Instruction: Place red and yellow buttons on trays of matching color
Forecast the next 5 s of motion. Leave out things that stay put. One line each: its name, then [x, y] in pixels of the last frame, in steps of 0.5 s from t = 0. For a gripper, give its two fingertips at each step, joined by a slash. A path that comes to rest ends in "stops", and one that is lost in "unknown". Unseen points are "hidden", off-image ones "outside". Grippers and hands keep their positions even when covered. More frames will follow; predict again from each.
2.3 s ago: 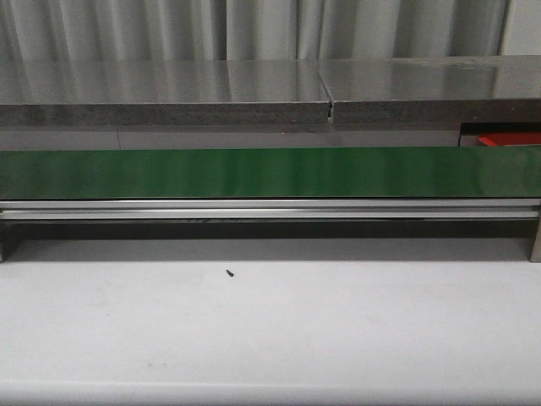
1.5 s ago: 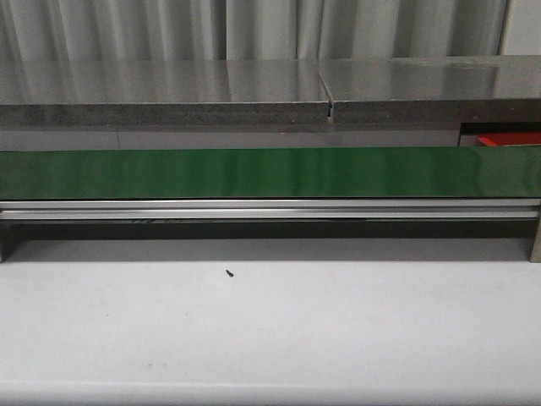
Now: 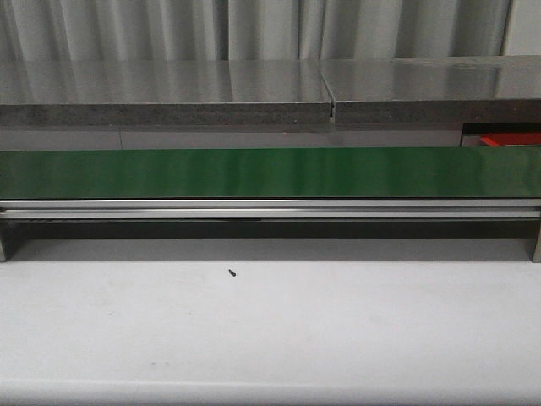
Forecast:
red push button: hidden hidden hidden hidden [6, 154] [28, 150] [50, 145] [75, 142] [110, 142] [146, 141] [176, 141]

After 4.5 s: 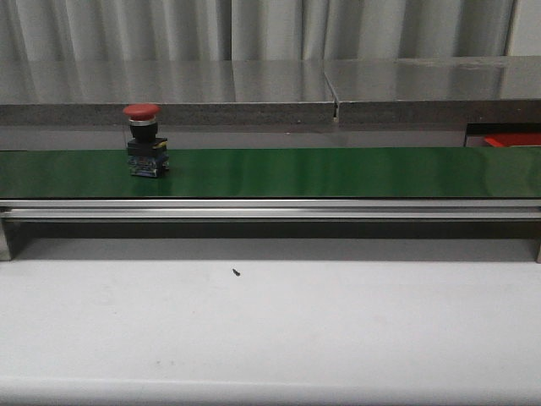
red push button: [146, 141] [176, 141] [207, 140] [239, 140] [270, 140] [302, 140] [335, 140] [367, 140] [400, 139] [433, 139] [467, 138]
yellow push button: hidden hidden hidden hidden [9, 145] [26, 145] [56, 145] [87, 145] [118, 144] [151, 144] [183, 144]
robot's right gripper: outside outside outside outside outside outside outside outside outside outside [499, 80]/outside

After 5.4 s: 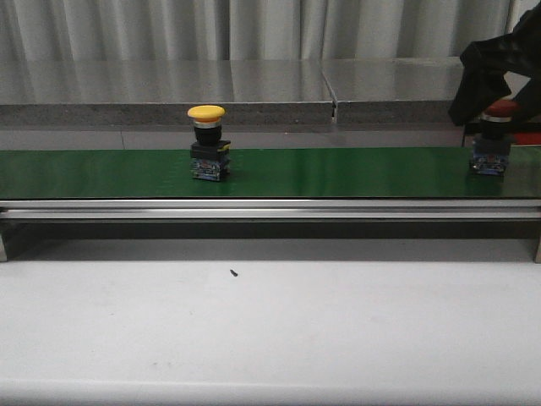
red push button: [494, 138] [533, 91] hidden hidden hidden hidden hidden hidden hidden hidden hidden
yellow push button: [209, 144] [242, 144] [274, 143] [307, 143] [340, 143] [373, 142] [403, 142] [437, 141] [470, 141] [498, 142] [526, 142]
robot's right gripper: [465, 113]/[511, 117] [517, 79]/outside outside outside outside outside outside outside outside [534, 117]/outside [520, 124]/outside

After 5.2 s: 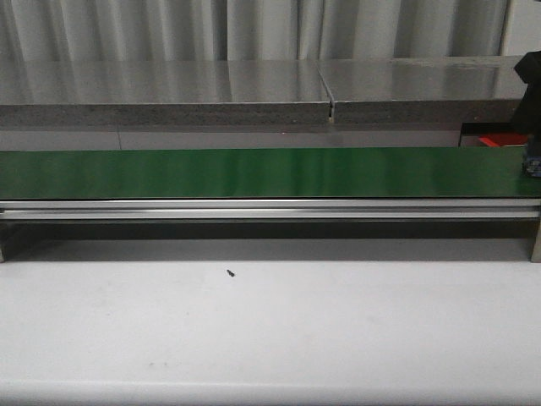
robot's right gripper: [521, 124]/outside outside outside outside outside outside outside outside outside stops

